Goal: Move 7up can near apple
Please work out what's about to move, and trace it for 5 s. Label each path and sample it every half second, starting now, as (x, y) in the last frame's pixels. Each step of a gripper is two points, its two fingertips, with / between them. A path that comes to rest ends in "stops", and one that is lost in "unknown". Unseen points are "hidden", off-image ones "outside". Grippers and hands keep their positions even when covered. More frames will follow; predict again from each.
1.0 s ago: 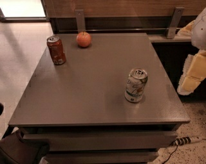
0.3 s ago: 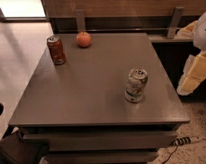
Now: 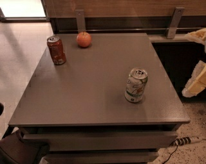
robot gripper: (184, 94)/(185, 37) (180, 98)/(183, 43) (173, 99)/(176, 46) (166, 98)/(168, 46) (160, 98)/(162, 48) (155, 99)/(157, 52) (149, 101)/(151, 58) (143, 104)/(144, 64) (133, 103)/(134, 69) (129, 94)/(132, 75) (128, 93)/(131, 74)

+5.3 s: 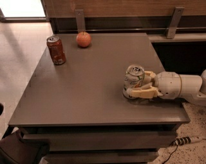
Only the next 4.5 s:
7up can: (134, 82) (131, 66) (128, 50) (125, 34) (120, 27) (113, 26) (109, 30) (105, 38) (103, 40) (103, 40)
robot gripper: (127, 92)/(131, 74) (125, 75)/(128, 60) (123, 58)/(125, 45) (120, 42)/(122, 31) (114, 34)/(117, 24) (108, 33)/(110, 24) (104, 36)/(106, 27) (100, 43)/(102, 34) (97, 46)/(100, 37) (96, 46)/(100, 37)

